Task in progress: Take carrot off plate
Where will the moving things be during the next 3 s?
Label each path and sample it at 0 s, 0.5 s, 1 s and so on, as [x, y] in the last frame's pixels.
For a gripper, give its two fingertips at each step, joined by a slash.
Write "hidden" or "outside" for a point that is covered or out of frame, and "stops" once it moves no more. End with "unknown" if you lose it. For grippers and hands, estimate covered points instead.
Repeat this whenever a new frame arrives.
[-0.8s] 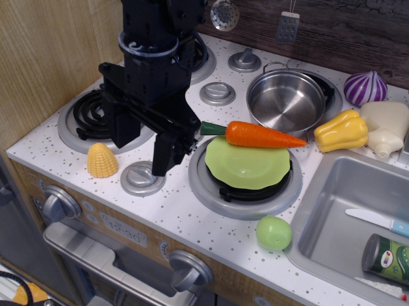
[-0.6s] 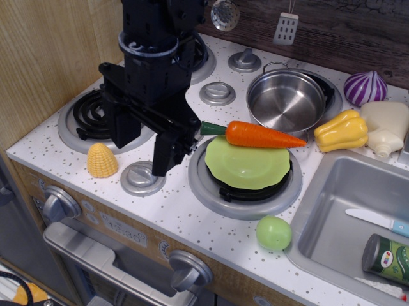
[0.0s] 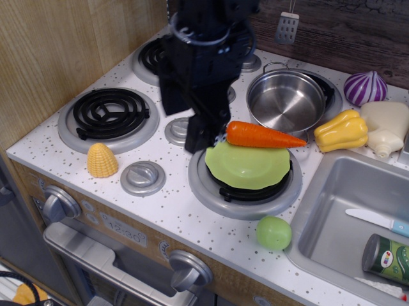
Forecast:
orange toy carrot: [254, 135] [254, 135] [254, 135] [257, 129] [244, 114] [200, 109] [161, 124]
black robot gripper: [173, 113]/[194, 150] [213, 104]/[223, 138] [225, 113]/[232, 142] [233, 120]/[238, 143] [224, 105]/[224, 126] [183, 101]/[177, 120] [148, 112]/[136, 128]

